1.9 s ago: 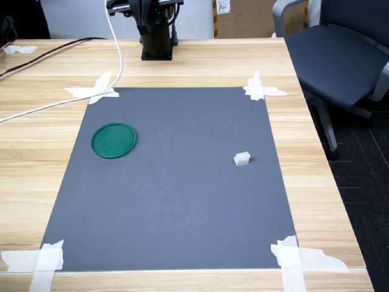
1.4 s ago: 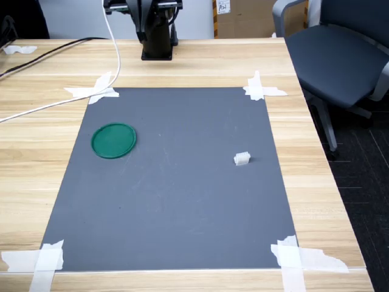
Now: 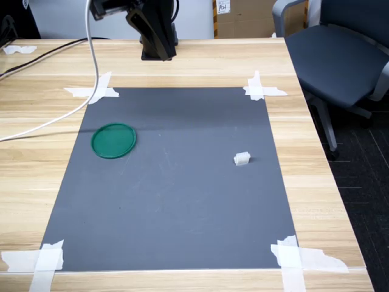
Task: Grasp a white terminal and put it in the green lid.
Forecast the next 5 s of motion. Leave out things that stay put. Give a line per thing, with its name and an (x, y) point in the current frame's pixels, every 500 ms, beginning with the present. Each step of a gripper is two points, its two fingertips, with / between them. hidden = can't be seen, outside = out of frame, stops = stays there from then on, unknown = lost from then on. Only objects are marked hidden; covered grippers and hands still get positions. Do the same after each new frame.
white terminal: (242, 159) (242, 159) (242, 159) (242, 159) (242, 159) (242, 159) (242, 159) hidden hidden hidden (228, 120)
gripper: (171, 59)/(171, 59) (166, 74)/(150, 85) (175, 83)/(143, 101) (202, 83)/(180, 103) (232, 86)/(222, 110) (240, 114)/(240, 142) (244, 132)/(246, 158) (243, 139)/(245, 165) (243, 147)/(243, 170) (249, 156)/(249, 161) (225, 123)/(222, 127)

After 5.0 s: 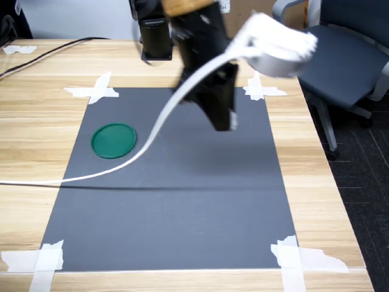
white terminal: (228, 120) (136, 93) (104, 96) (98, 111) (105, 125) stops
gripper: (225, 123)/(222, 127) (127, 93)/(121, 96) (105, 96)/(99, 98) (102, 114)/(97, 117) (104, 125)/(100, 129) (115, 125)/(104, 135) (121, 126)/(98, 137) (80, 85)/(79, 85) (28, 12)/(28, 12) (93, 10)/(93, 10) (114, 25)/(114, 25)

